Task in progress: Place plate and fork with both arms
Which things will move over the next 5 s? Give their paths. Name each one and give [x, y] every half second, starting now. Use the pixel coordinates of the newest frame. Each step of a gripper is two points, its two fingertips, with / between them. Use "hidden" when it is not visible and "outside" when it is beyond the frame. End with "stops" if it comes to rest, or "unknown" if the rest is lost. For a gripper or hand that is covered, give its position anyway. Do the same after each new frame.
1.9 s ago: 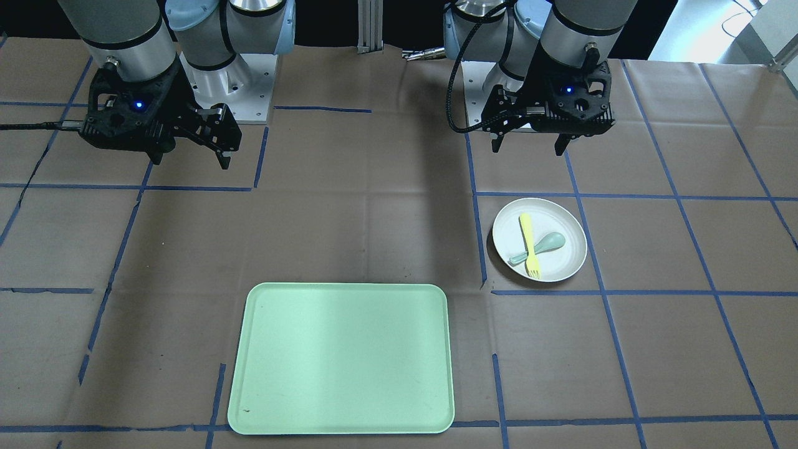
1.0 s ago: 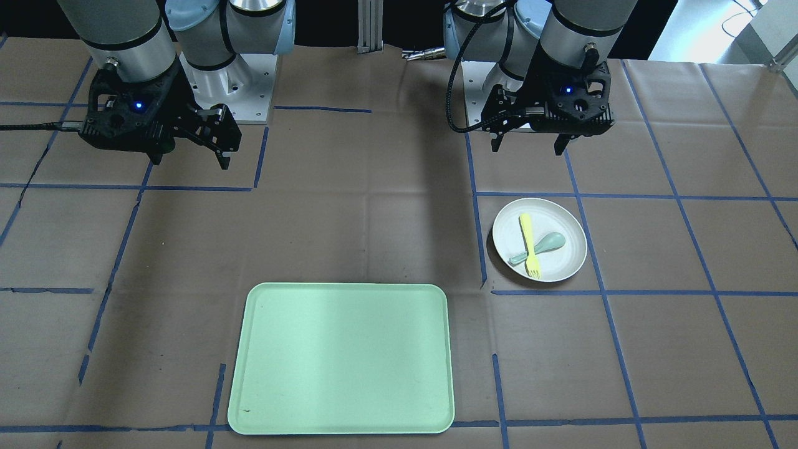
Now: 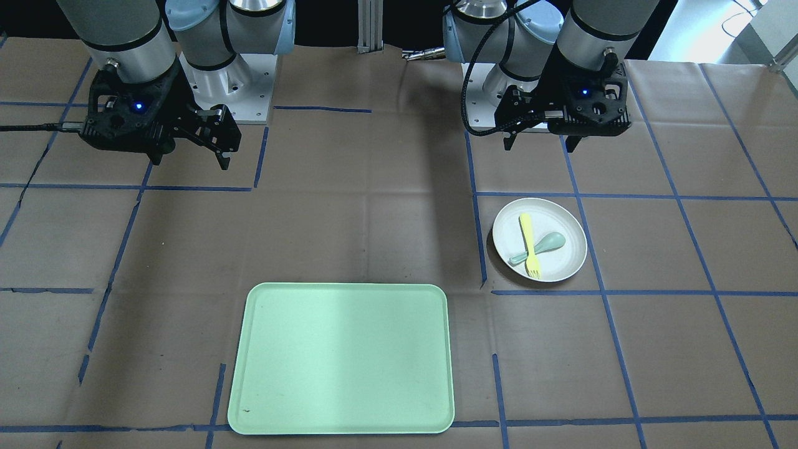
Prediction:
white round plate: [540, 239] [540, 239] [540, 239] [540, 239] [540, 239] [540, 239] [540, 239] [540, 239] [534, 246] [519, 255] [492, 274]
yellow plastic fork: [529, 244] [529, 244] [529, 244] [529, 244] [529, 244] [529, 244] [529, 244] [529, 244] [524, 253] [509, 263] [482, 281]
pale green spoon: [539, 248] [539, 248] [539, 248] [539, 248] [539, 248] [539, 248] [539, 248] [539, 248] [533, 256] [519, 265] [492, 284]
robot's left gripper: [564, 150]/[508, 148] [593, 157]/[539, 154] [626, 189]/[579, 183] [613, 229]/[574, 223] [602, 251]/[566, 244] [604, 252]/[571, 246] [592, 249]/[569, 245] [581, 247]/[575, 246] [577, 247]/[575, 247] [567, 251]/[566, 251] [543, 268]/[541, 268]

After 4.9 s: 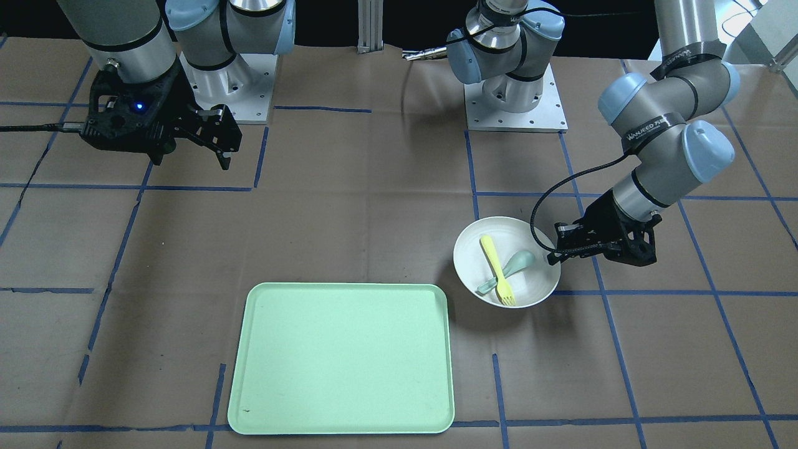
white round plate: [506, 262] [457, 304] [416, 331] [384, 348] [359, 360] [353, 360] stops
yellow plastic fork: [496, 269] [447, 311] [407, 339] [375, 356] [350, 368] [344, 368] stops
pale green spoon: [506, 272] [456, 314] [416, 341] [384, 357] [360, 369] [354, 369] stops
robot's left gripper: [551, 262]/[549, 261] [513, 296]/[512, 296] [453, 344]/[451, 344] [420, 359]/[417, 359] [406, 359]/[404, 358] [415, 357]/[393, 353] [461, 325]/[412, 318] [528, 222]/[470, 214] [541, 124]/[484, 114] [537, 127]/[481, 119] [541, 133]/[484, 128]
robot's right gripper: [225, 168]/[163, 163] [225, 168]/[163, 163] [225, 168]/[163, 163] [225, 168]/[163, 164] [225, 168]/[163, 164] [225, 168]/[163, 164] [225, 168]/[163, 164] [226, 168]/[164, 164] [224, 170]/[162, 166] [228, 181]/[164, 178] [291, 234]/[227, 234]

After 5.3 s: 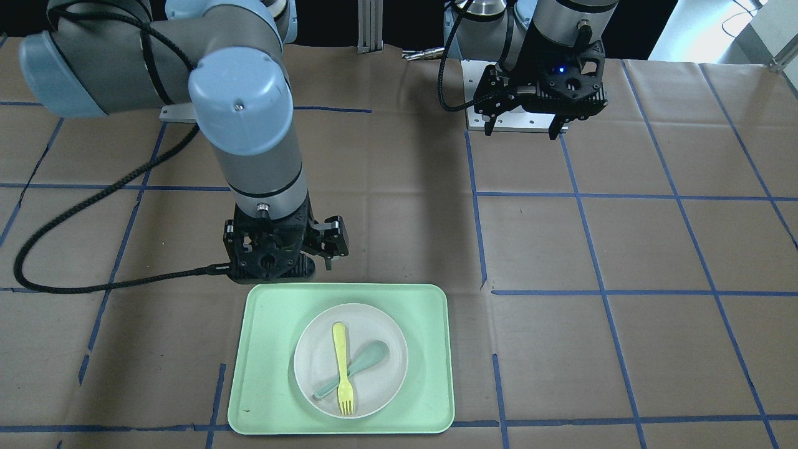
robot's right gripper: [327, 266]/[266, 268] [347, 306]/[290, 309] [349, 332]/[299, 334] [342, 341]/[312, 341] [342, 347]/[319, 346] [352, 351]/[329, 351] [351, 353]/[328, 353] [349, 354]/[327, 354] [346, 354]/[331, 354] stops

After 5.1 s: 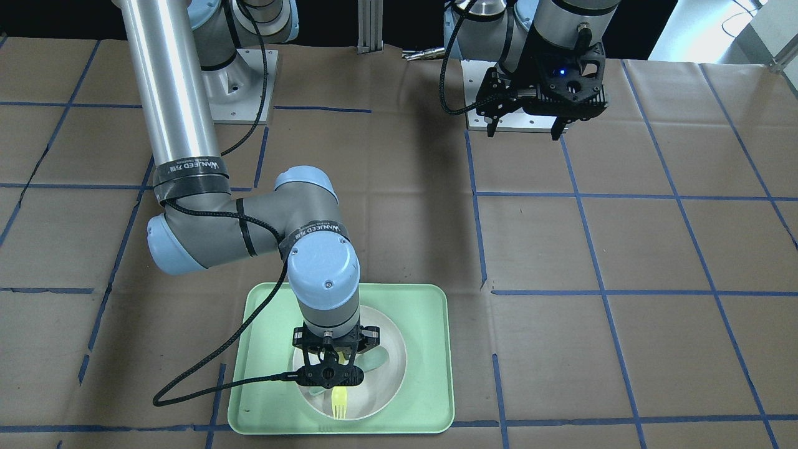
yellow plastic fork: [340, 370] [325, 355] [308, 350] [291, 354] [274, 358] stops
robot's right gripper: [346, 354]/[335, 354] [335, 334]/[323, 333] [290, 321]/[278, 321] [274, 328]/[263, 327] [277, 341]/[267, 341] [282, 346]/[246, 344] [274, 316]/[219, 314] [229, 242]/[166, 242] [219, 168]/[152, 167] [223, 164]/[159, 163] [223, 160]/[159, 159]

